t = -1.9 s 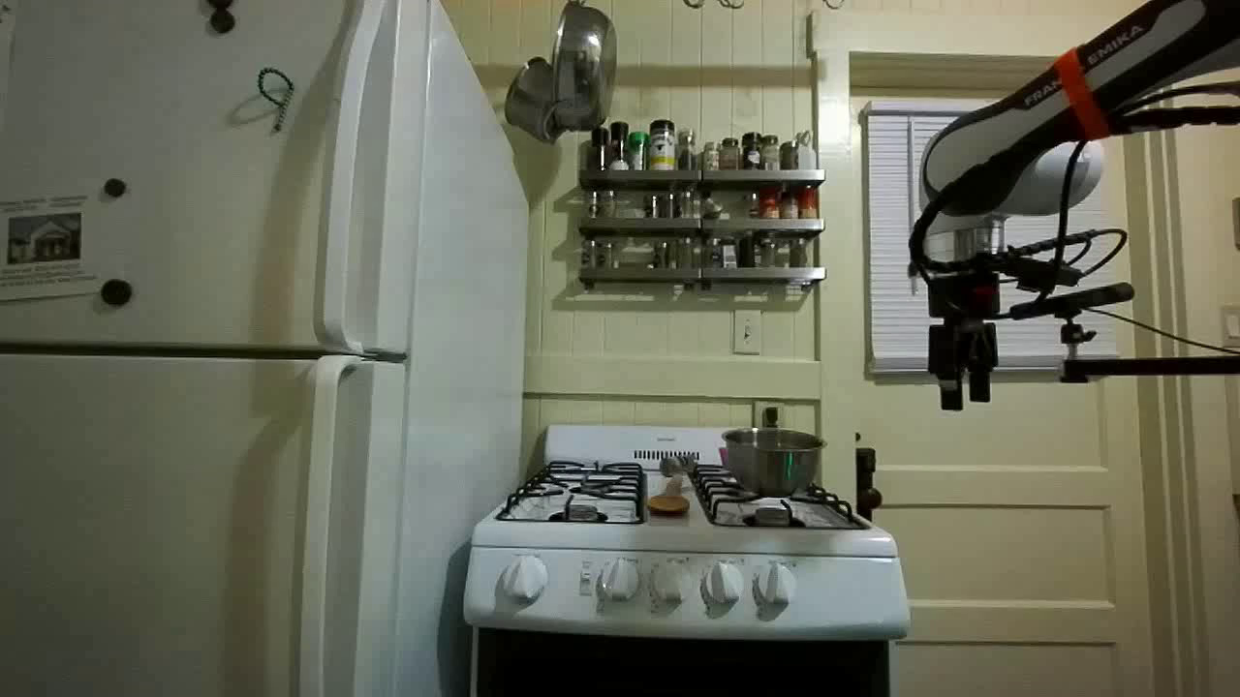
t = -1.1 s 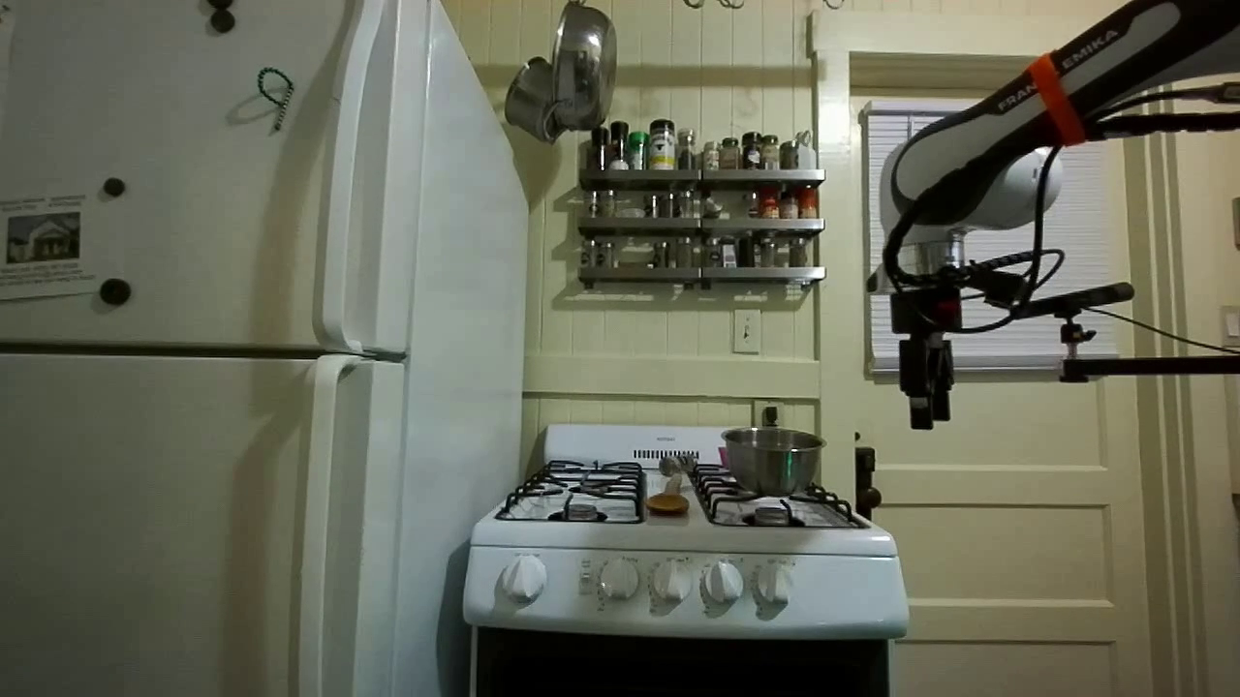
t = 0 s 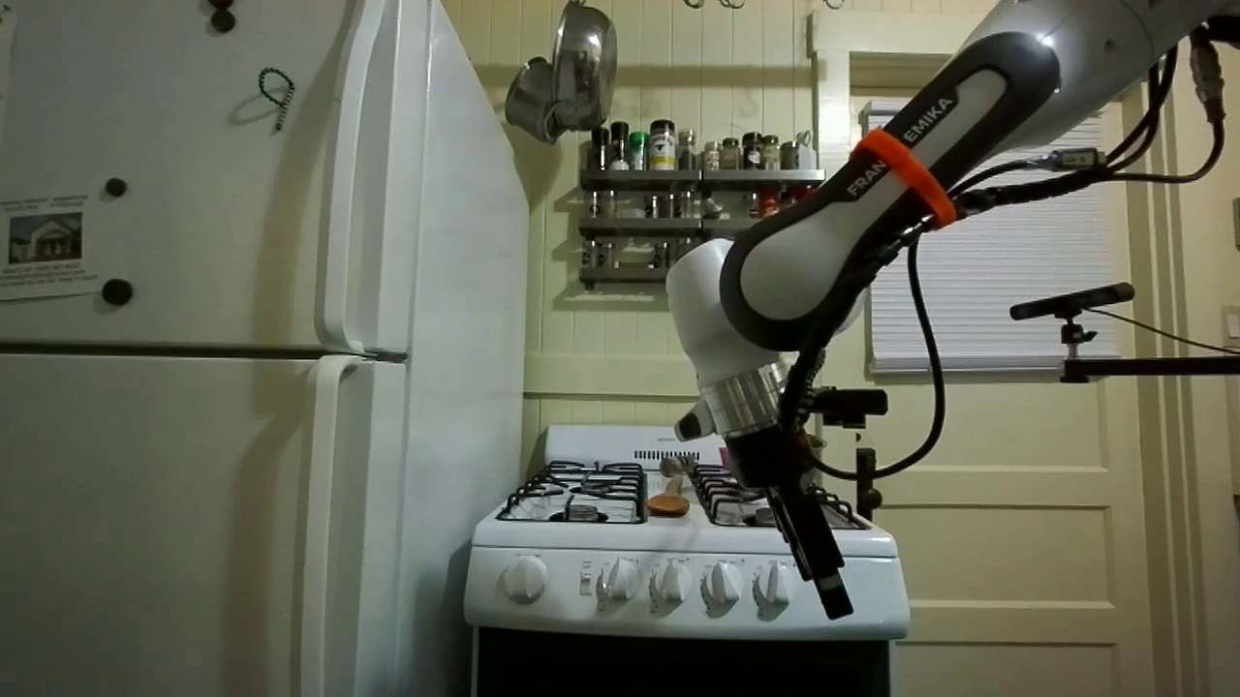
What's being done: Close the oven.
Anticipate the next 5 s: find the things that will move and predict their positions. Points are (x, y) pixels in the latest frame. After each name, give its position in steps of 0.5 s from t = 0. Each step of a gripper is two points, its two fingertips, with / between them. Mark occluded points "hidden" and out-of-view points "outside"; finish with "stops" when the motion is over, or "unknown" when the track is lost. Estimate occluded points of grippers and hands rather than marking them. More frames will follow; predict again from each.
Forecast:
gripper: (814, 578)/(840, 613) (751, 589)/(781, 630) outside outside outside outside outside outside outside outside outside

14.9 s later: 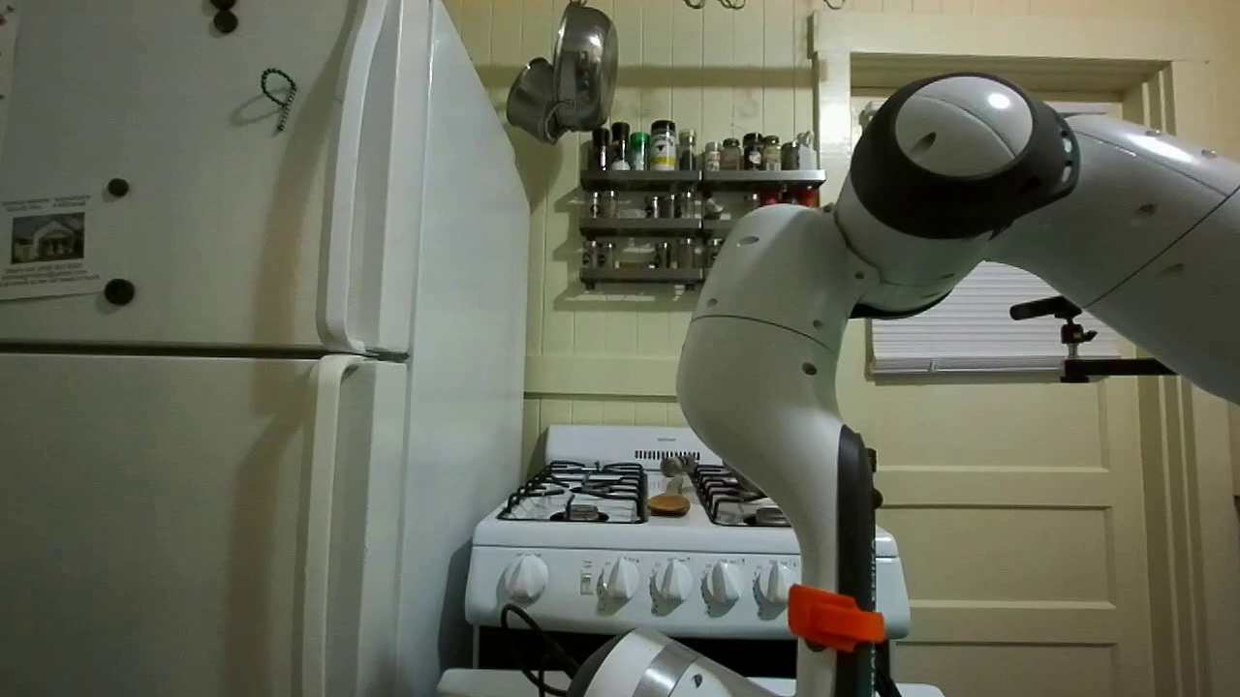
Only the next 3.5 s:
gripper: outside outside outside outside outside outside outside (715, 679)/outside

